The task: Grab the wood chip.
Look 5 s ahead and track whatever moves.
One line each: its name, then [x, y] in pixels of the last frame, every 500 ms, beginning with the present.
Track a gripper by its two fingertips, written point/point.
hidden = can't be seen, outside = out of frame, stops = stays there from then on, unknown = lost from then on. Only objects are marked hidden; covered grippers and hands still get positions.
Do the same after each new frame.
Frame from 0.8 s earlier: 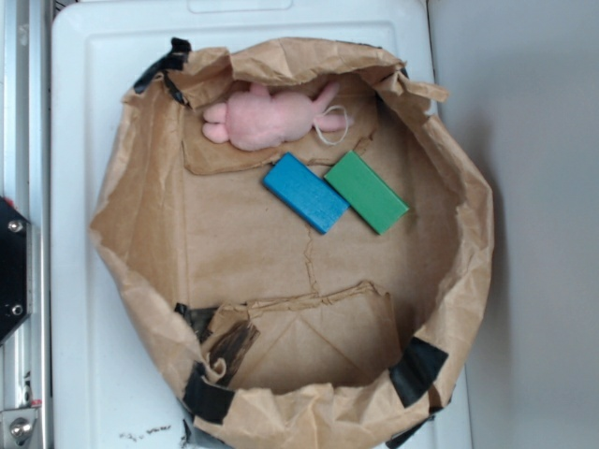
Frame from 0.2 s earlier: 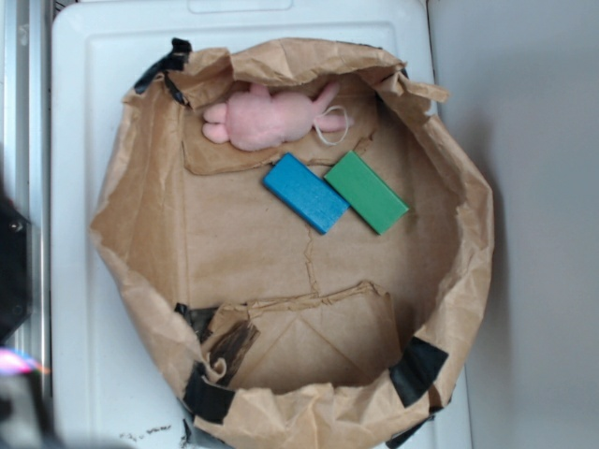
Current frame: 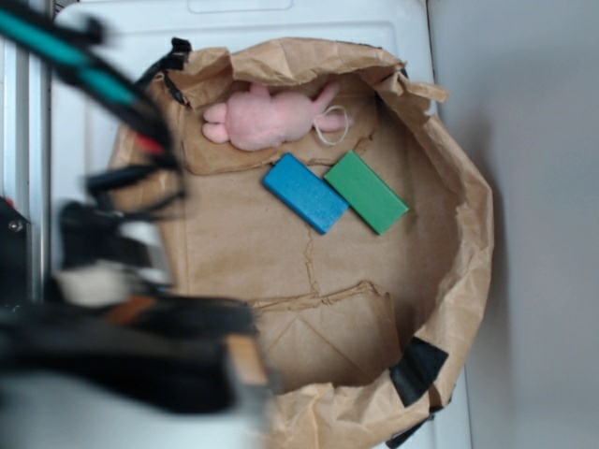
brown wood chip: hidden hidden [232, 352] [232, 352] [232, 352] hidden hidden hidden hidden hidden [285, 365]
black robot gripper: [131, 323]/[140, 412] [283, 303]/[324, 380] [289, 246]/[323, 324] [262, 188]/[287, 271] [211, 239]/[234, 313] [214, 277]/[241, 348] [218, 302]/[248, 371] [223, 310]/[251, 371] [227, 319]/[251, 370] [260, 319]/[278, 356] [351, 276]/[379, 337]

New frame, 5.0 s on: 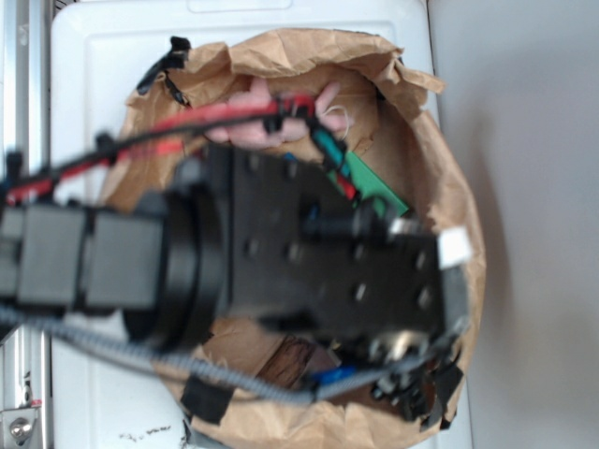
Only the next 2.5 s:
black robot gripper: [351, 276]/[379, 337] [335, 233]/[363, 308] [300, 254]/[328, 329] [285, 300]/[310, 372] [285, 332]/[304, 387] [289, 345]/[301, 379]

